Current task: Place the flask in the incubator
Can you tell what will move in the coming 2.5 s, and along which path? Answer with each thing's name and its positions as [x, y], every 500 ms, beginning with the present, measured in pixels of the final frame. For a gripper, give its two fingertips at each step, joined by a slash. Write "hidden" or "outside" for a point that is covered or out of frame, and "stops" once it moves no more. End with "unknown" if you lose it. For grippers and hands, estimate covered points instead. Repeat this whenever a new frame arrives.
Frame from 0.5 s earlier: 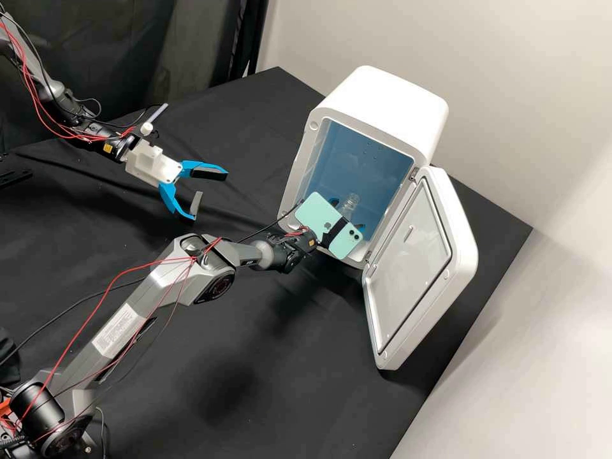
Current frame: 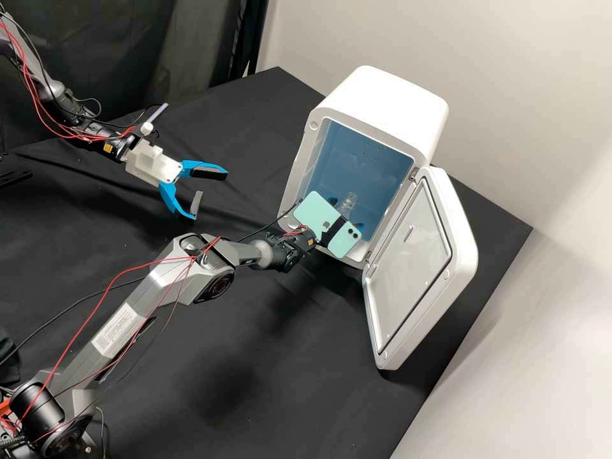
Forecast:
clear glass flask: [343, 212] [336, 204] [336, 204] [336, 204] [333, 207] [330, 209]
right gripper: [335, 200]/[361, 225] [326, 191]/[354, 215] [326, 191]/[354, 215] [325, 190]/[355, 215] [321, 187]/[358, 218] [317, 184]/[361, 221]

